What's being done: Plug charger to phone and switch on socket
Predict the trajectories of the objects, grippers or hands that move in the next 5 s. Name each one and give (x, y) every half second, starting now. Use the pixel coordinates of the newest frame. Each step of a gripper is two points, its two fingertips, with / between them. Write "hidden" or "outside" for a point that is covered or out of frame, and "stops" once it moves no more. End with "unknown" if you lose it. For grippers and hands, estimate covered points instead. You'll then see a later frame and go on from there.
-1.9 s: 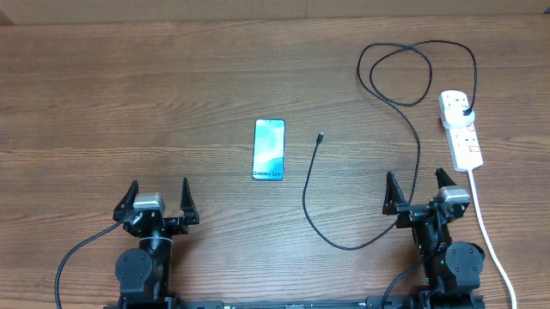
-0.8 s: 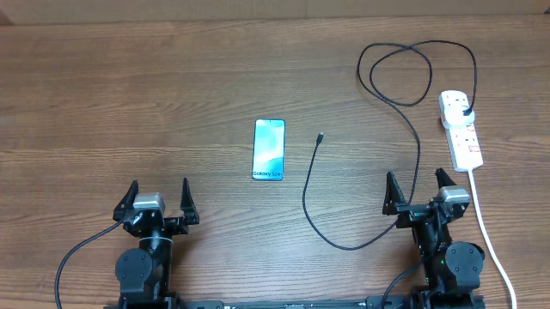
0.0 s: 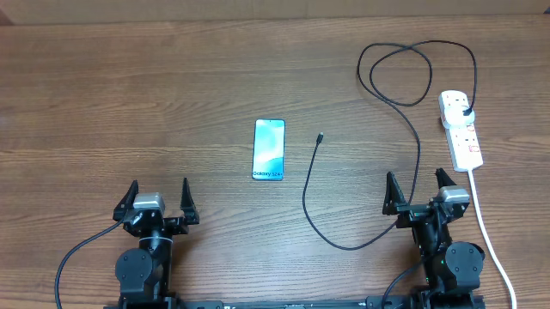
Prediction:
robot's left gripper: (136, 183)/(183, 180) (136, 183)/(183, 180) (136, 183)/(183, 180) (145, 185)/(182, 177) (153, 170)/(190, 175) (155, 149)/(199, 151) (191, 136)/(227, 132) (201, 145)/(247, 142) (209, 140)/(254, 140) (215, 135)/(258, 134) (222, 134)/(264, 129)

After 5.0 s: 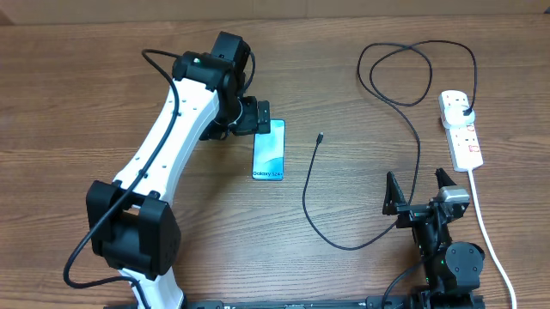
robot's left gripper: (222, 134)/(264, 129) (241, 140)/(281, 138) (241, 144)/(279, 143) (248, 139)/(286, 140) (249, 138)/(287, 139) (248, 137)/(286, 138) (248, 139)/(285, 139) (247, 143)/(283, 144) (246, 143)/(282, 145) (247, 143)/(280, 144) (244, 147)/(281, 147)

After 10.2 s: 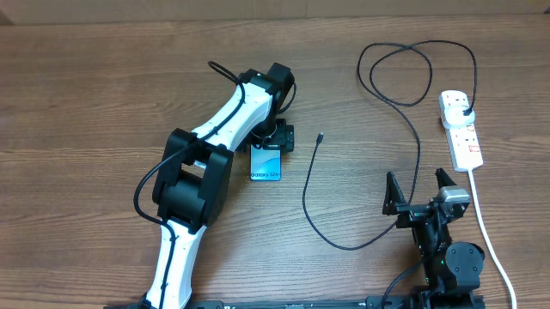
blue-screen Galaxy smartphone: (266, 150) (266, 150) (265, 149) (269, 150) (275, 150) (281, 137) (289, 117) (295, 102) (291, 98) (280, 93) (278, 92)
robot's left gripper: (244, 150)/(280, 150) (247, 148)/(279, 148) (247, 147)/(277, 146) (245, 140)/(275, 138) (258, 144)/(287, 141) (275, 145)/(298, 133) (285, 123)/(297, 100) (293, 112)/(298, 83) (283, 107)/(287, 76) (276, 103)/(280, 72) (277, 103)/(279, 72)
robot's right gripper: (390, 173)/(436, 170) (390, 173)/(436, 170) (390, 173)/(436, 170) (390, 173)/(436, 170) (390, 173)/(436, 170) (390, 173)/(436, 170) (390, 173)/(436, 170) (390, 173)/(436, 170) (390, 173)/(436, 170) (390, 173)/(436, 170) (357, 193)/(388, 171)

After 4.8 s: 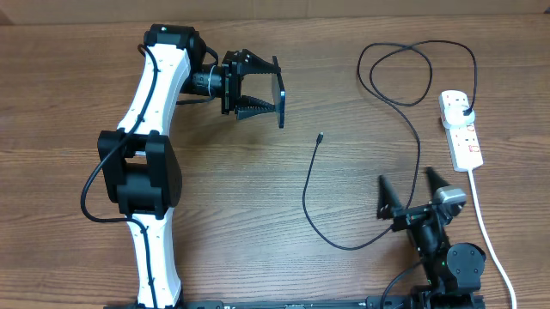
robot's right gripper: (376, 178)/(417, 168) (365, 191)/(395, 171) (371, 170)/(400, 170) (398, 176)/(437, 192) (382, 174)/(420, 189) (351, 177)/(389, 182) (336, 166)/(378, 165) (296, 154)/(343, 146) (273, 126)/(322, 118) (262, 118)/(307, 112) (265, 113)/(308, 108)

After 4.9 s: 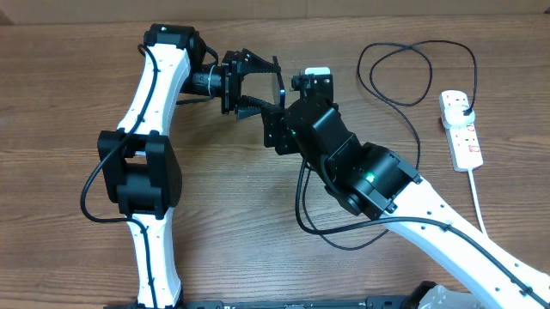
robot's right gripper: (268, 112)/(307, 108) (269, 108)/(318, 102) (389, 101)/(440, 121) (311, 105)/(355, 103) (253, 123)/(296, 111) (263, 113)/(294, 105) (267, 107)/(292, 102) (275, 101)/(300, 97) (271, 104)/(295, 100) (271, 105)/(292, 100) (274, 106)/(290, 102)

